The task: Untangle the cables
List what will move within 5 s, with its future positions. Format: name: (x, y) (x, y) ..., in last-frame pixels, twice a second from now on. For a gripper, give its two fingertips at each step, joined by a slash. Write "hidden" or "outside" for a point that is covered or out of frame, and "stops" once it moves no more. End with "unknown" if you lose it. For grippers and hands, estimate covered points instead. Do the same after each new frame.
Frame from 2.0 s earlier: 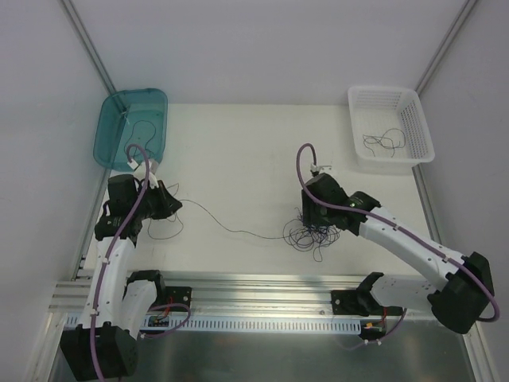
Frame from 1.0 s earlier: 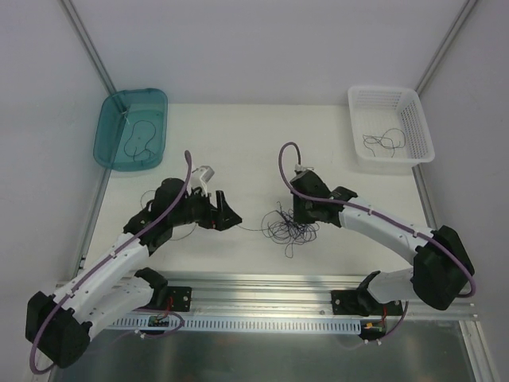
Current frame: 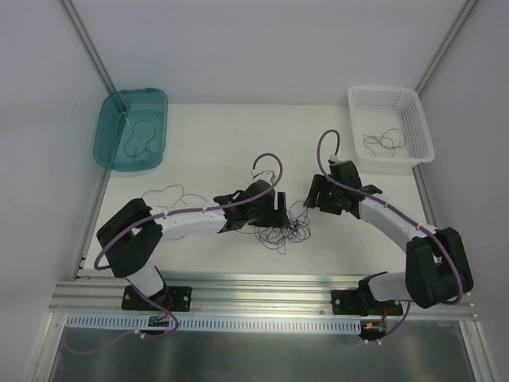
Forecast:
tangle of thin dark cables: (269, 227) (265, 226) (255, 221) (221, 206) (208, 214) (208, 217) stops
thin dark cable: (289, 223) (288, 223) (294, 218) (332, 195) (346, 191) (317, 199) (296, 207) (289, 210) (284, 206) (245, 165) (152, 96)
thin dark cable: (282, 231) (279, 229) (270, 224) (239, 205) (224, 214) (228, 217) stops
robot's left gripper: (268, 219)/(288, 221) (277, 225)/(278, 225) (264, 223)/(265, 223) (218, 199)/(219, 199) (214, 209)/(218, 209) (236, 205)/(256, 219) (269, 196)/(285, 218) (298, 204)/(304, 213) (303, 204)/(303, 204) (268, 160)/(268, 160) (150, 93)/(151, 93)
robot's right gripper: (305, 204)/(320, 208) (296, 205)/(307, 208) (312, 206)/(312, 206) (374, 179)/(374, 179) (363, 178)/(363, 178) (326, 186)/(326, 186) (306, 180)/(306, 180) (298, 180)/(298, 180) (299, 185)/(310, 180) (320, 204)/(345, 192) (316, 225)/(339, 212)

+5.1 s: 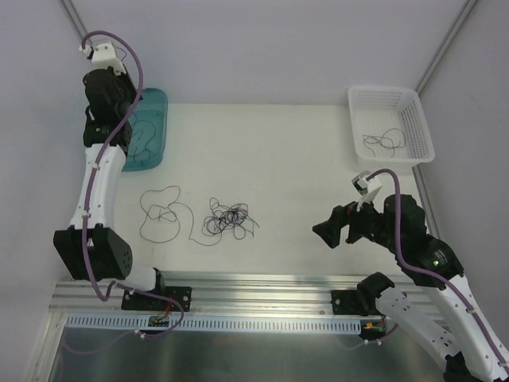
tangle of thin dark cables: (208, 219) (208, 219) (208, 219) (208, 219) (208, 219) (212, 218) (215, 218) (216, 219) (220, 217) (221, 212) (208, 215)
thin dark cable: (121, 76) (128, 108) (139, 135) stops
thin dark cable: (229, 219) (229, 219) (229, 219) (229, 219) (229, 219) (233, 218) (238, 218) (239, 219) (244, 216) (255, 210) (275, 208)
robot's left gripper: (130, 79)/(131, 79) (114, 110)/(139, 102) (159, 140)/(184, 132) (200, 202)/(223, 204) (218, 220)/(232, 220) (235, 224)/(235, 224) (240, 220)/(241, 220) (242, 222)/(243, 222) (234, 219)/(235, 219) (231, 210)/(232, 210) (210, 219)/(214, 218)
robot's right gripper: (314, 227)/(336, 215) (305, 228)/(327, 217) (292, 231)/(313, 224) (272, 242)/(293, 234) (257, 241)/(274, 236) (254, 243)/(263, 239) (252, 237)/(258, 234) (248, 233)/(254, 230) (263, 225)/(263, 225) (305, 208)/(305, 208) (340, 198)/(340, 198)

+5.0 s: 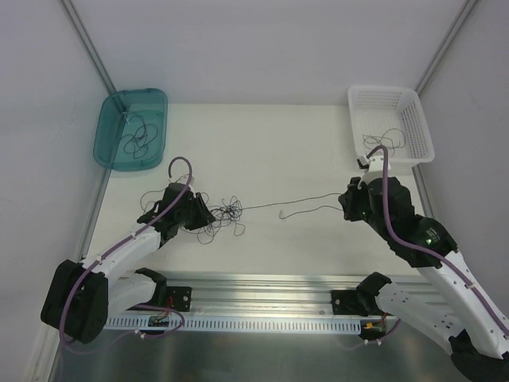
tangle of thin dark cables: (207, 216) (204, 219) (204, 217) (204, 216) (201, 217) (198, 218) (197, 217) (195, 215) stops
thin dark cable: (277, 208) (296, 201) (315, 189) (327, 186) (308, 209) (291, 235) (286, 242) (286, 241) (300, 238) (310, 242) (312, 250)
robot's left gripper: (209, 219)/(214, 218) (206, 225)/(210, 224) (206, 222)/(210, 221) (204, 220)/(209, 218) (196, 212)/(218, 208) (204, 218)/(226, 216) (208, 221)/(230, 218) (212, 218)/(229, 215) (216, 215)/(221, 214) (213, 206)/(233, 203) (218, 207)/(239, 205)
robot's right gripper: (342, 197)/(342, 197) (363, 179)/(363, 179) (401, 158)/(401, 158) (425, 150)/(425, 150) (334, 204)/(335, 204) (299, 223)/(319, 216) (246, 229)/(259, 219) (244, 226)/(244, 226) (273, 201)/(273, 201) (314, 208)/(314, 208) (311, 245)/(321, 244)

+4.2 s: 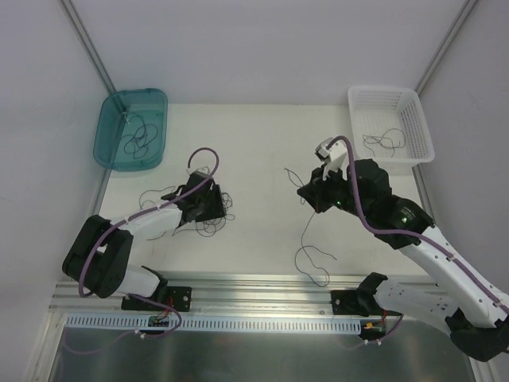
thin dark cable: (309, 237) (311, 246) (313, 254) (310, 248) (303, 232) (296, 216) (289, 221) (285, 227) (279, 232) (271, 231) (269, 207)
robot's left gripper: (212, 215)/(225, 212) (215, 205)/(237, 202) (218, 209)/(239, 208) (217, 214)/(238, 213) (219, 217)/(240, 217) (239, 213)/(258, 225) (262, 199)/(274, 223) (278, 203)/(283, 229) (285, 224)/(285, 230) (283, 219)/(283, 220) (279, 193)/(279, 194)
robot's right gripper: (299, 190)/(299, 190) (319, 232)/(320, 232) (303, 253)/(321, 249) (307, 256)/(330, 250) (315, 251)/(315, 251) (303, 205)/(303, 205) (295, 212)/(295, 212) (286, 225)/(286, 225) (284, 229)/(284, 229) (290, 234)/(295, 223) (305, 238)/(324, 217)

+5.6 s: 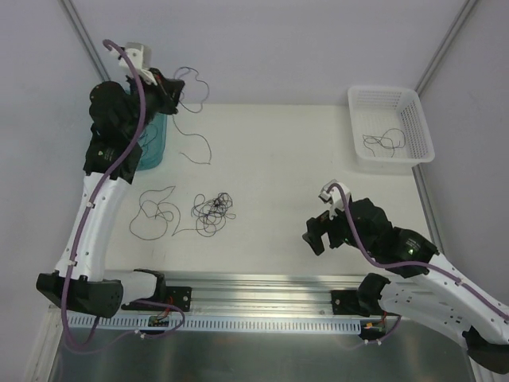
tangle of thin dark cables: (194, 213) (194, 213) (194, 213) (194, 213) (195, 213) (202, 211) (215, 220) (221, 224) (227, 220) (230, 213) (232, 219)
thin dark cable: (192, 111) (117, 101) (134, 138) (137, 143) stops
robot's left gripper: (183, 80)/(183, 80) (101, 55)/(102, 55) (107, 102)/(132, 92) (156, 155)/(181, 145) (198, 217)/(221, 212) (213, 217)/(218, 216) (232, 233)/(233, 233) (234, 235)/(235, 235) (233, 231)/(233, 231) (234, 209)/(235, 209) (213, 225)/(231, 224)
robot's right gripper: (304, 235)/(327, 218) (298, 240)/(320, 222) (293, 244)/(313, 227) (282, 245)/(303, 230) (272, 251)/(293, 239) (270, 253)/(292, 241) (267, 242)/(284, 235) (253, 245)/(265, 243) (276, 233)/(276, 233) (311, 208)/(311, 208) (312, 217)/(312, 217)

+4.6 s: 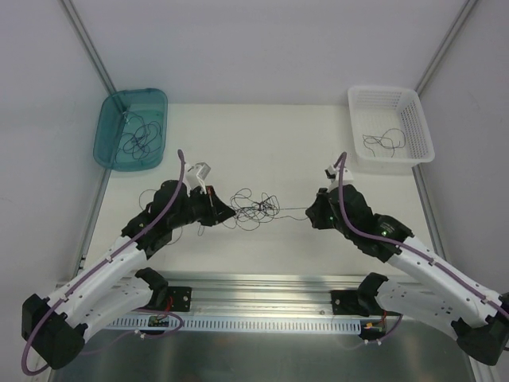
tangle of thin dark cables: (231, 211) (233, 222) (235, 232) (237, 239) (237, 239) (239, 240) (240, 241) (240, 241) (234, 234) (252, 218) (270, 214)
robot's left gripper: (234, 210)/(234, 210) (213, 227)/(233, 226) (240, 230)/(261, 233) (239, 229)/(260, 230) (260, 231)/(273, 237) (264, 239)/(265, 239) (262, 240)/(263, 240) (264, 237)/(264, 238) (253, 229)/(253, 229) (213, 212)/(214, 212) (181, 207)/(182, 207)
robot's right gripper: (308, 211)/(308, 211) (310, 219)/(310, 219) (292, 219)/(292, 219) (306, 237)/(316, 235) (284, 234)/(298, 229) (271, 239)/(281, 235) (271, 235)/(279, 233) (268, 233)/(273, 231) (278, 228)/(278, 228) (334, 205)/(334, 205) (367, 185)/(367, 185)

